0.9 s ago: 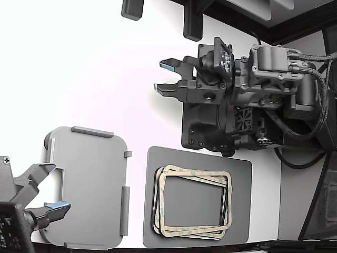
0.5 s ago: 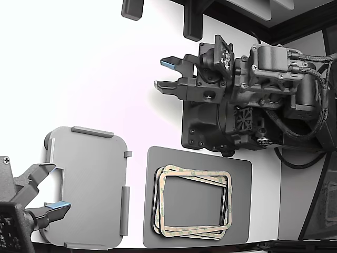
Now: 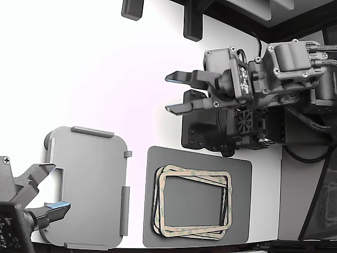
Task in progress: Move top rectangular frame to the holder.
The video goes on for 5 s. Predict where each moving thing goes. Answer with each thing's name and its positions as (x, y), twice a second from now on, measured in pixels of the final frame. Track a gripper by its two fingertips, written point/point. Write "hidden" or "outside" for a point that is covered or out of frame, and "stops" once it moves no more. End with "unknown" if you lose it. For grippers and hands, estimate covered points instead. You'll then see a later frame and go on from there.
tan rectangular frame: (195, 202) (195, 202) (195, 202) (195, 202) (195, 202) (195, 202) (195, 202) (195, 202) (196, 203) (203, 211) (188, 215)
right gripper: (165, 80)/(165, 108) (162, 139)/(171, 164) (166, 182)/(181, 200) (161, 210)/(179, 217) (157, 217)/(174, 219) (157, 216)/(172, 217) (159, 213)/(166, 214) (159, 211)/(164, 212) (159, 209)/(164, 210) (166, 207)/(170, 208) (154, 182)/(159, 186)

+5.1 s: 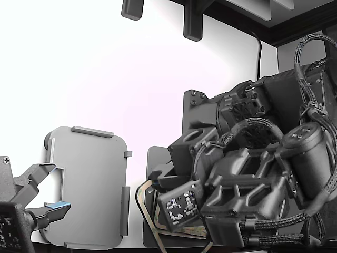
tan rectangular frame: (184, 216) (128, 204) (96, 194) (93, 191) (91, 190) (90, 189) (89, 189) stops
right gripper: (151, 176)/(155, 180) (119, 142)/(121, 147) (91, 134)/(92, 139) (88, 134)/(89, 138) (87, 133)/(88, 138) (85, 133)/(86, 138) (84, 132)/(86, 140) (84, 131)/(85, 142) (83, 130)/(85, 144) (82, 119)/(84, 139) (107, 55)/(99, 83)

